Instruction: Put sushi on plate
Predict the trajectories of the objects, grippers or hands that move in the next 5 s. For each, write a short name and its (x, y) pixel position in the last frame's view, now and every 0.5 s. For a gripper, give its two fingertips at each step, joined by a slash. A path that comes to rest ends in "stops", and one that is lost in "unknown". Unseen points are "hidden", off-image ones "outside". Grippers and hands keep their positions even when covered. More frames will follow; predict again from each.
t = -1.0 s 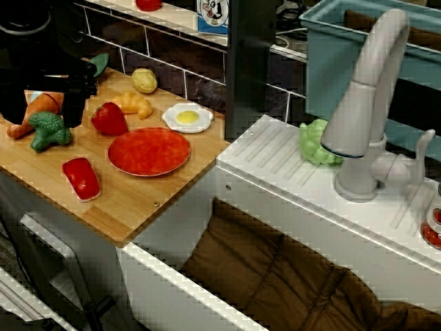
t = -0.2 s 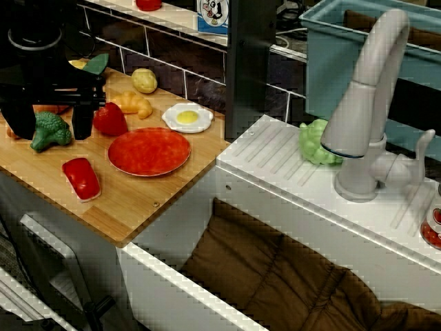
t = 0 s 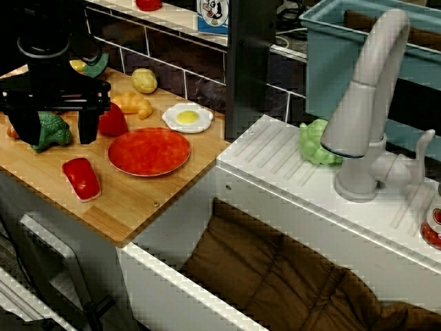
red and white toy sushi: (81, 179) (81, 179) (81, 179) (80, 179) (79, 179) (75, 181) (72, 182) (79, 148) (92, 136) (128, 132) (153, 133)
black two-finger gripper: (32, 143)/(87, 143) (40, 144)/(94, 143) (44, 151)/(97, 150) (49, 167)/(100, 166) (52, 181)/(102, 180) (56, 183)/(94, 182) (53, 183)/(92, 183) (58, 148)/(99, 149) (71, 136)/(112, 137) (108, 132)/(147, 132) (129, 129)/(169, 130)

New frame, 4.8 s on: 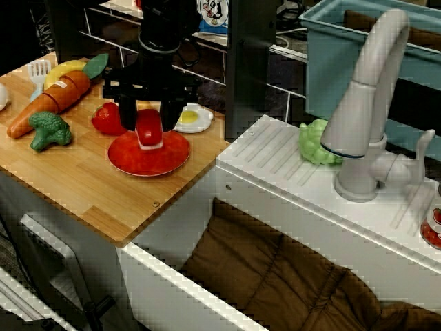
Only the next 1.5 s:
red and white toy sushi: (150, 129) (159, 138) stops

